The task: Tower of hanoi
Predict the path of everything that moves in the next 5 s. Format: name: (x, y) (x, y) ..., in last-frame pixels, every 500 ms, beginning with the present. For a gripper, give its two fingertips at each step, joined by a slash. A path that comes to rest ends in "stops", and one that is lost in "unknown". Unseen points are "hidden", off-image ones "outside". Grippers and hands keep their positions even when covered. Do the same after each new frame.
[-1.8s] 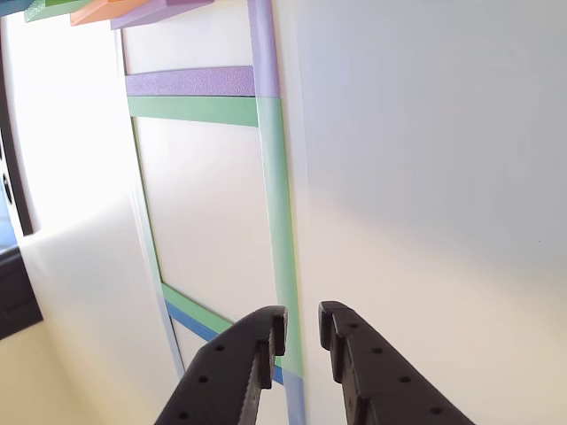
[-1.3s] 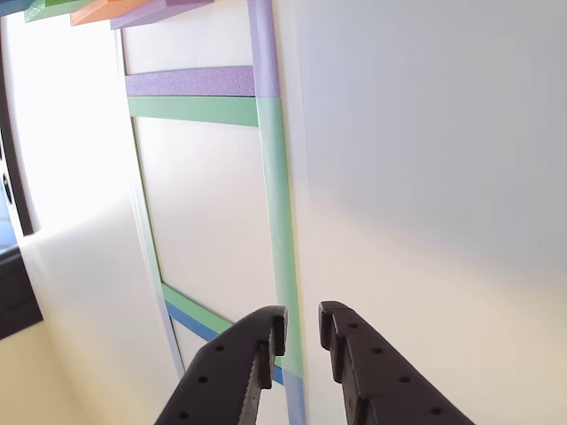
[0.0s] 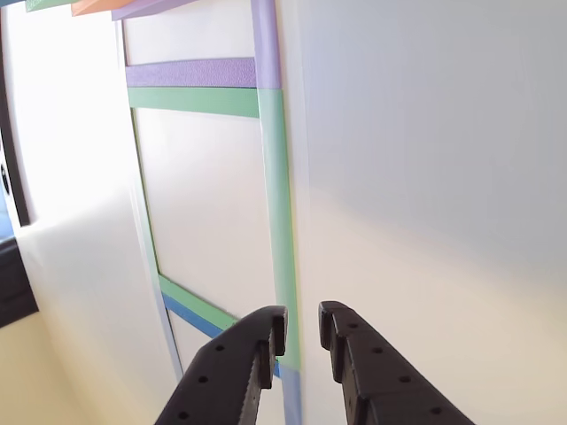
small blue cube: (8, 2) (135, 79) (262, 155) (336, 216) (218, 217) (176, 240) (144, 271) (141, 327) (135, 334) (165, 353) (197, 371)
green cube: (50, 3) (166, 88) (282, 174) (345, 241) (221, 242) (183, 269) (154, 307) (153, 369) (149, 380) (174, 398) (202, 414)
black robot gripper: (280, 310)/(327, 305) (280, 310)/(327, 306) (280, 311)/(327, 306) (279, 311)/(327, 306) (253, 311)/(327, 305) (136, 319)/(327, 305) (39, 326)/(327, 305) (24, 329)/(327, 305) (12, 333)/(327, 305) stops

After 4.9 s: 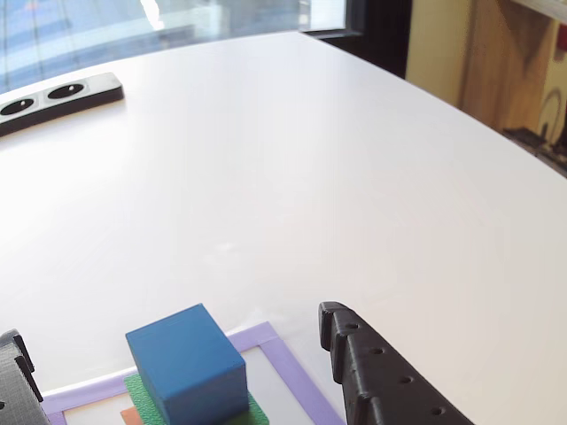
small blue cube: (189, 368) (214, 358) (224, 331) (247, 330) (261, 330) (275, 329) stops
green cube: (195, 413) (216, 408) (228, 393) (250, 393) (269, 396) (289, 398) (308, 394) (316, 296) (392, 210) (519, 240) (564, 289)
black robot gripper: (12, 334)/(327, 305) (26, 329)/(327, 305) (60, 321)/(327, 305) (106, 314)/(327, 305) (159, 310)/(328, 305) (212, 307)/(329, 305) (222, 306)/(329, 306) stops

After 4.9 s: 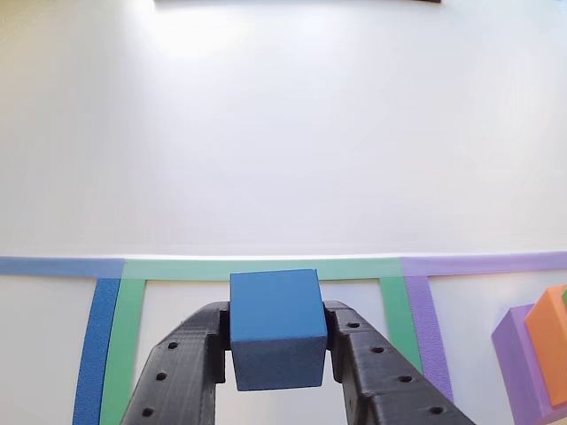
small blue cube: (277, 329) (277, 329) (277, 329) (277, 329) (277, 327) hidden hidden (181, 262) (102, 264) (23, 328) hidden
green cube: (564, 298) (560, 232) hidden hidden hidden (565, 352) (484, 276) (363, 191) (253, 165) (191, 203) (205, 251)
black robot gripper: (222, 305)/(329, 305) (222, 305)/(329, 305) (222, 305)/(329, 305) (222, 305)/(329, 305) (166, 306)/(328, 305) (189, 306)/(327, 305) (247, 308)/(327, 305) (279, 310)/(327, 305) (211, 315)/(327, 305) (64, 326)/(327, 305) (8, 335)/(327, 305)

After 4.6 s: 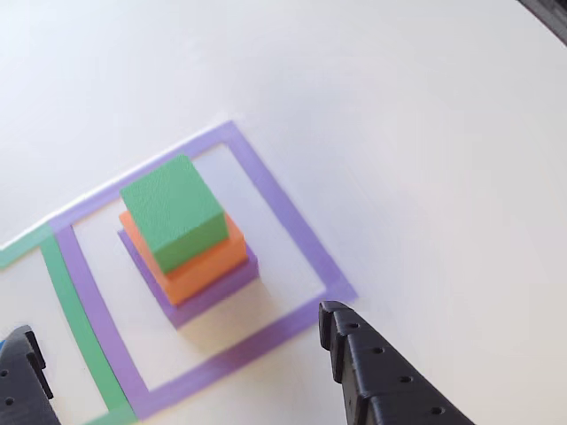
green cube: (175, 213) (216, 265) (197, 271) (168, 316) (199, 353) (220, 351) (241, 346) (262, 341) stops
black robot gripper: (25, 329)/(327, 305) (2, 338)/(327, 305) (0, 342)/(327, 305) (0, 342)/(327, 305) (7, 335)/(327, 305) (63, 326)/(328, 305) (123, 316)/(329, 305) (182, 306)/(330, 305) stops

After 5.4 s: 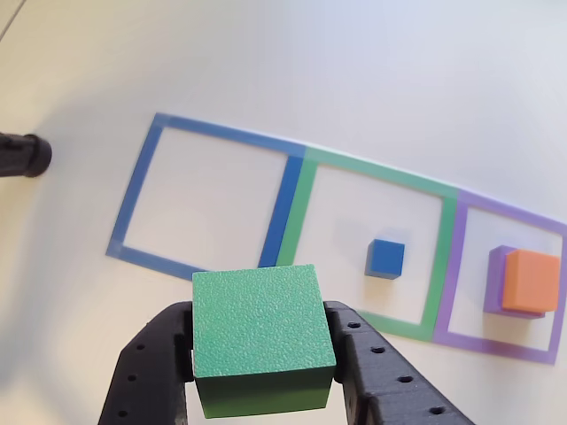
small blue cube: (384, 259) (471, 346) (540, 416) hidden hidden hidden hidden hidden (243, 170) (194, 206) (157, 287)
green cube: (263, 341) (263, 341) (263, 341) (263, 341) (259, 369) (255, 398) (207, 345) (128, 237) (62, 181) (33, 195) hidden
black robot gripper: (186, 305)/(330, 305) (186, 305)/(330, 305) (186, 305)/(330, 305) (186, 305)/(330, 305) (148, 309)/(328, 305) (110, 312)/(327, 305) (145, 312)/(327, 305) (229, 311)/(327, 305) (221, 309)/(327, 305) (96, 315)/(327, 305) (36, 326)/(327, 305)

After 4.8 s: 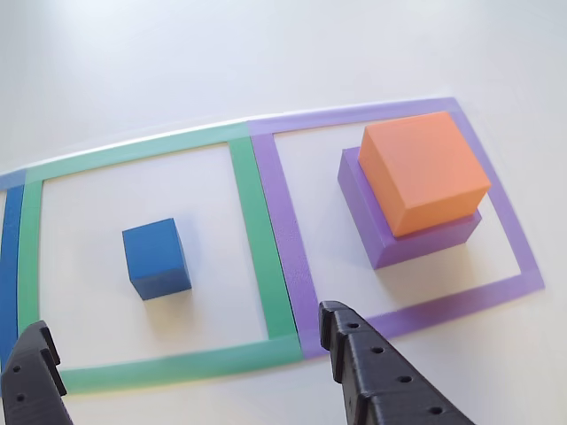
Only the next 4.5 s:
small blue cube: (157, 259) (157, 329) (174, 341) (197, 340) (208, 335) (217, 332) (225, 333) (247, 336) (274, 341) (278, 342)
black robot gripper: (39, 325)/(327, 305) (32, 326)/(327, 305) (31, 327)/(327, 305) (31, 327)/(327, 305) (51, 322)/(327, 305) (89, 315)/(327, 305) (142, 308)/(327, 305) (190, 306)/(327, 305) (220, 305)/(327, 305) (224, 305)/(327, 305)

